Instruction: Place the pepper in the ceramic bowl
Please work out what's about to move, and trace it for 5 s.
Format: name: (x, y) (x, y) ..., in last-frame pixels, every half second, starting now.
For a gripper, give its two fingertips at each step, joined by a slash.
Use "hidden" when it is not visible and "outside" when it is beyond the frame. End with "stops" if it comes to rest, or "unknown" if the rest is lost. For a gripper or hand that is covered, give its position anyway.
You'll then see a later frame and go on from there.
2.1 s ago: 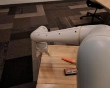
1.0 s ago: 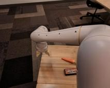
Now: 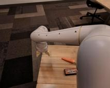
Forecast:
robot's right gripper: (38, 57)/(49, 56) (38, 57)/(49, 56) (38, 57)/(49, 56) (38, 57)/(49, 56) (38, 57)/(49, 56) (41, 57)/(51, 56) (51, 57)/(61, 56) (54, 56)/(64, 55) (56, 57)/(66, 54) (60, 59)/(66, 52) (63, 59)/(66, 50)

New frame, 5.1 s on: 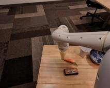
orange carrot-shaped pepper: (69, 61) (69, 61) (69, 61) (69, 61) (69, 61) (70, 60) (75, 56) (78, 54) (89, 53) (97, 53) (99, 52)
robot's right gripper: (63, 59)/(66, 50) (64, 61)/(67, 52) (65, 62)/(68, 54) (67, 63)/(69, 55) (68, 65)/(69, 57) (70, 61)/(70, 60) (77, 54)/(77, 54) (76, 54)/(77, 54) (88, 53)/(88, 53) (95, 53)/(96, 53) (98, 52)/(99, 51)

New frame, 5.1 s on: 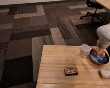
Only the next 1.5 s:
robot's right gripper: (99, 52)/(99, 52) (99, 53)/(100, 52) (98, 54)/(101, 52) (95, 56)/(104, 50)

